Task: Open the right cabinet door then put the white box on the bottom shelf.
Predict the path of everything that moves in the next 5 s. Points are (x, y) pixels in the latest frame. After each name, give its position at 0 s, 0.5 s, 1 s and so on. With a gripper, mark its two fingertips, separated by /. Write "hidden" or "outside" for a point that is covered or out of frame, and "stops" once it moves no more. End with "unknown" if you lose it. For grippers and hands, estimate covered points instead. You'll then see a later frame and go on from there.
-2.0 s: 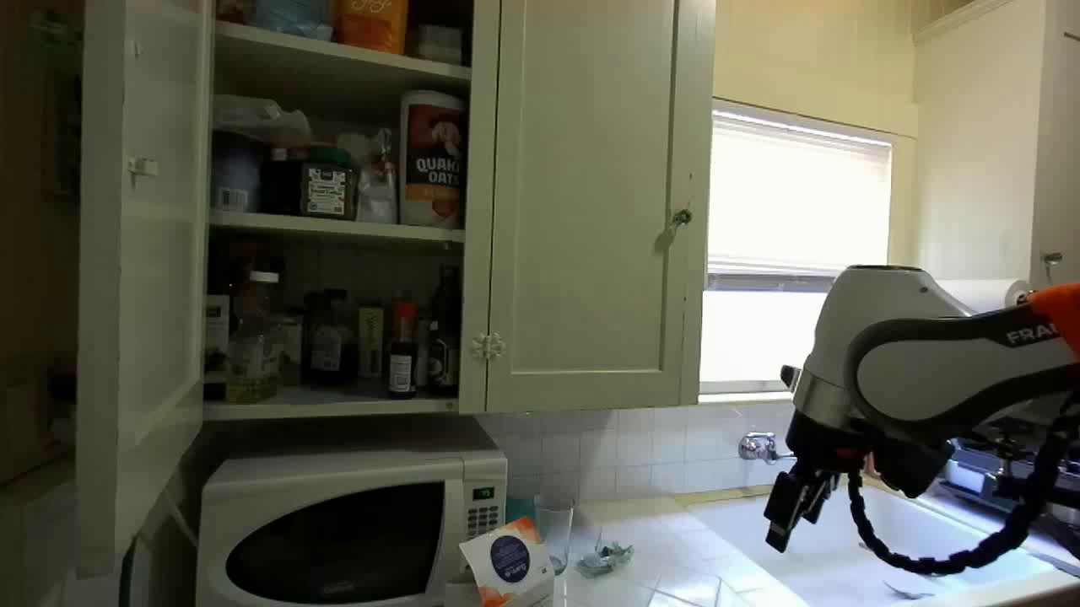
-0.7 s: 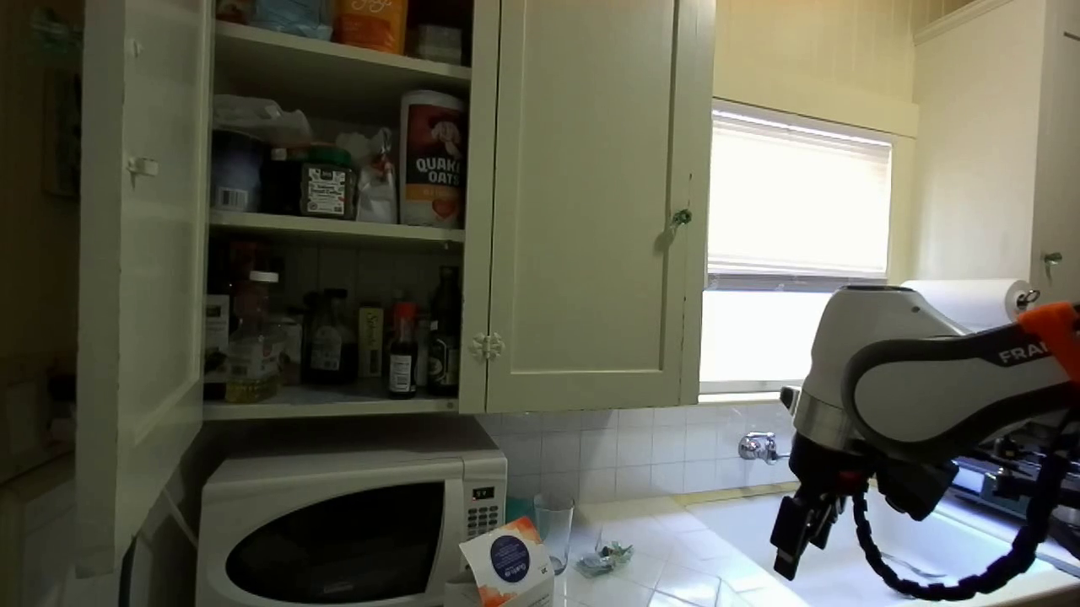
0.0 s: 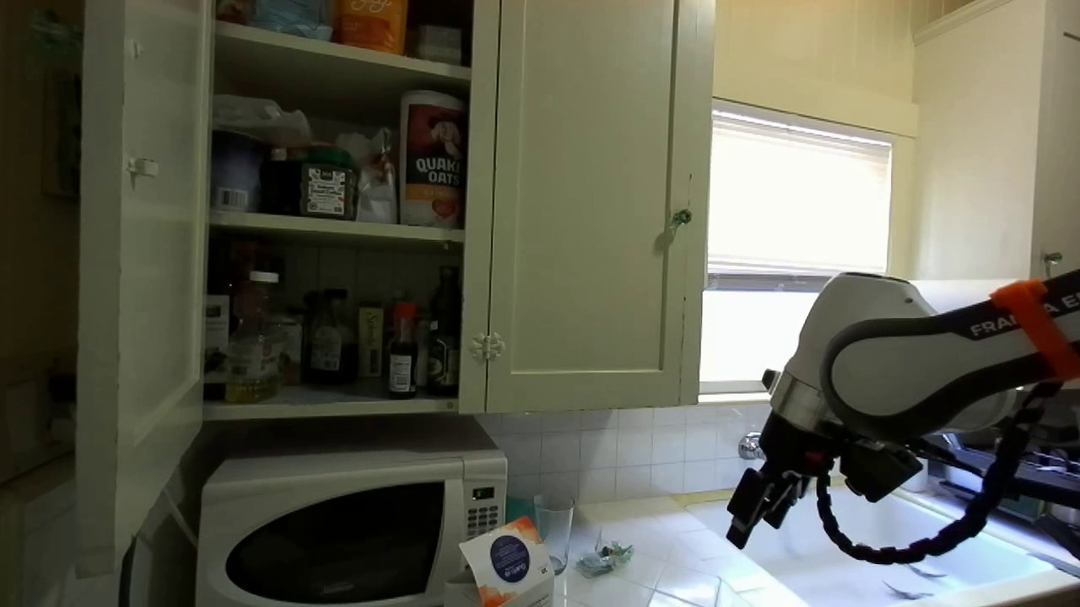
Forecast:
gripper: (767, 524)/(734, 544) (733, 498)/(699, 512) (727, 374)/(689, 375) (739, 316)/(699, 311) (741, 297)/(700, 292) (752, 190)/(708, 185) (743, 173)/(700, 165) (730, 184)/(689, 173) (736, 199)/(694, 189) (710, 209)/(669, 199) (700, 213)/(661, 201)

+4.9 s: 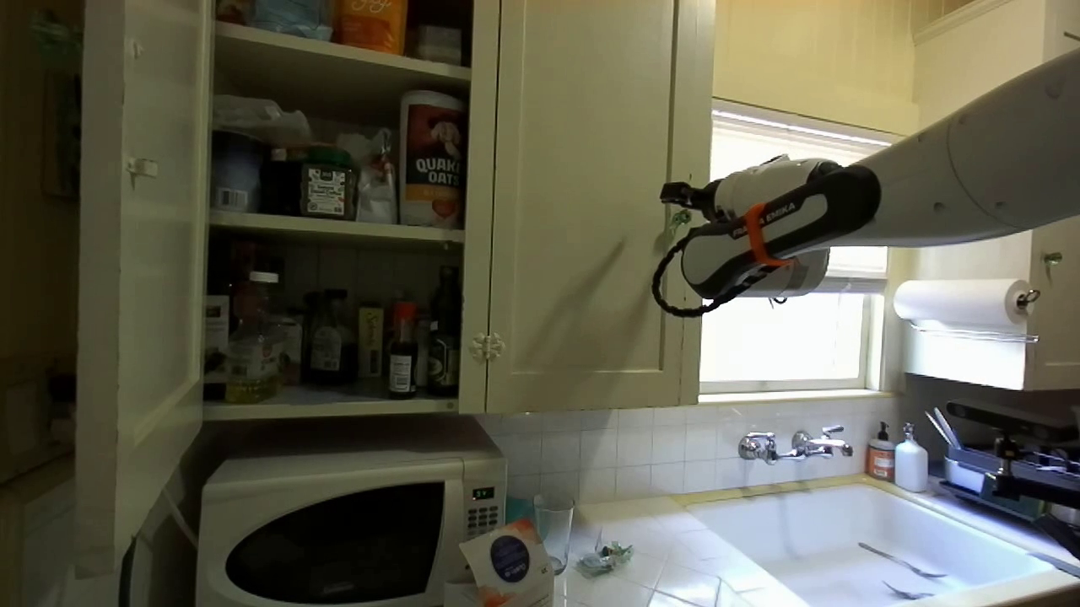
cream cabinet door with green knob: (592, 202) (592, 202) (592, 202) (592, 202) (595, 204) (610, 209) (612, 219) (590, 229) (568, 234) stops
gripper: (701, 213)/(662, 201) (697, 216)/(661, 203) (686, 220)/(668, 213) (684, 220)/(671, 215) (693, 217)/(680, 211) (715, 205)/(690, 188) (711, 177)/(681, 134) (705, 132)/(685, 75) (721, 122)/(703, 80) (741, 171)/(706, 154) (738, 267)/(699, 267)

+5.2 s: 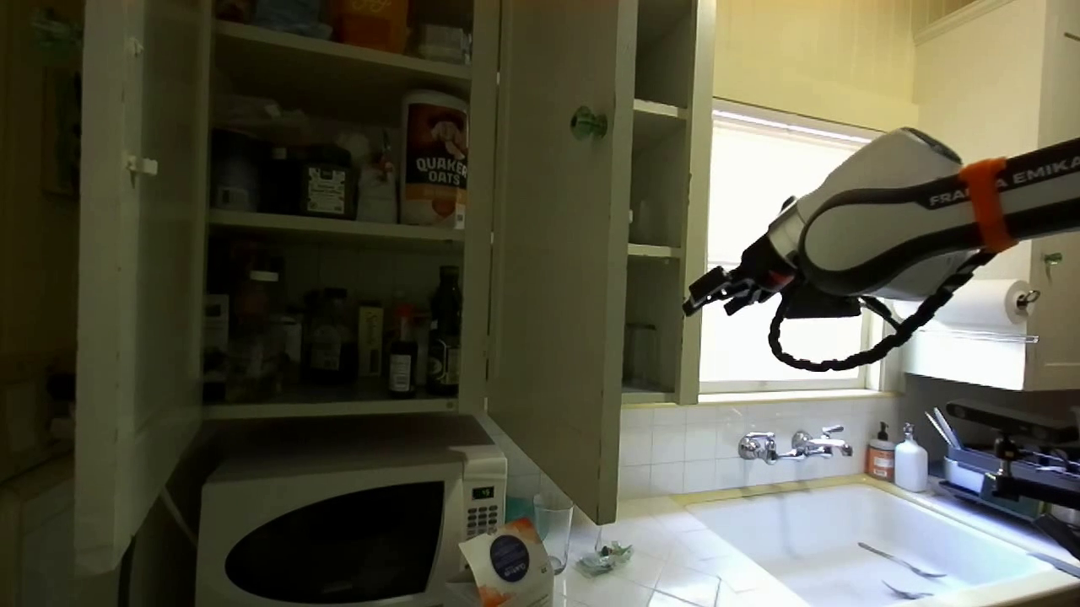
gripper: (724, 308)/(687, 310) (697, 379)/(660, 381) (699, 402)/(662, 405) (687, 419)/(655, 421) (650, 498)/(625, 496) (617, 524)/(587, 528) (603, 526)/(572, 526) (585, 539)/(554, 536) (569, 553)/(538, 549) (553, 560)/(528, 551) (552, 573)/(533, 556)

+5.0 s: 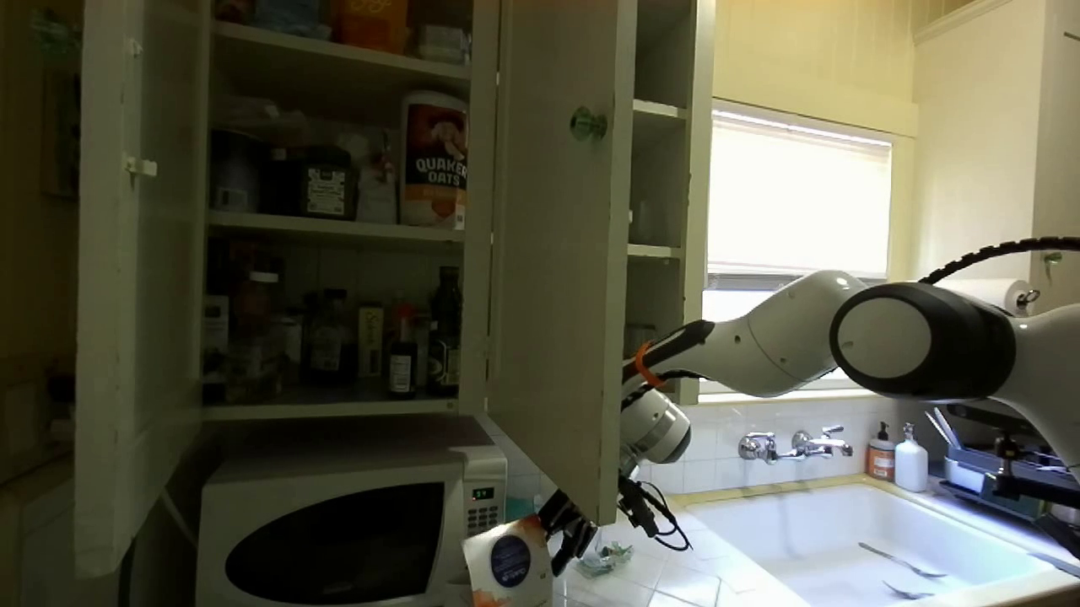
white box with blue and orange label: (505, 587) (503, 591) (504, 595) (540, 601) (584, 598) (625, 580) (664, 526) (698, 499) (698, 469) (674, 406) (650, 391)
gripper: (552, 573)/(533, 556) (548, 568)/(523, 556) (532, 569)/(519, 564) (550, 576)/(548, 576) (596, 571)/(595, 571) (638, 540)/(637, 540) (687, 476)/(685, 476) (742, 464)/(741, 464) (740, 456)/(739, 456) (728, 363)/(726, 362) (698, 379)/(696, 379)

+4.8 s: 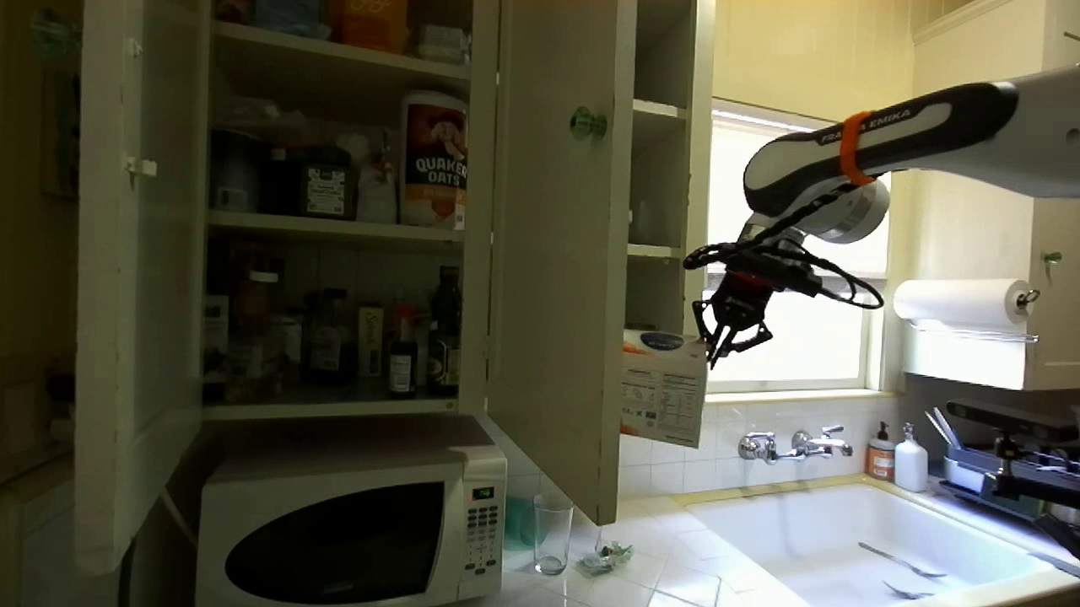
white box with blue and orange label: (656, 388) (636, 391) (603, 375) (593, 366) (583, 359) hidden hidden hidden hidden hidden hidden
gripper: (709, 370)/(708, 370) (693, 382)/(692, 382) (653, 371)/(652, 370) (641, 353)/(640, 353) (625, 356)/(624, 356) (605, 346)/(604, 345) (576, 340)/(575, 339) (560, 334)/(559, 333) (555, 333)/(552, 330) (563, 328)/(544, 309) (574, 330)/(546, 304)

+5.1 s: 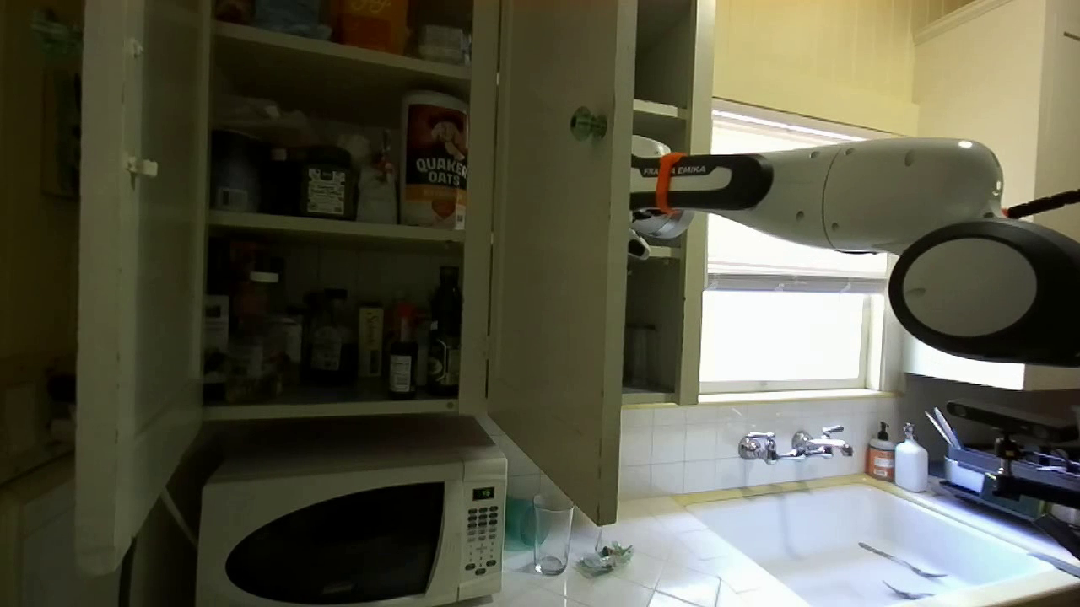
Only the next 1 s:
gripper: (575, 330)/(547, 304) (597, 328)/(576, 300) (657, 355)/(622, 331)

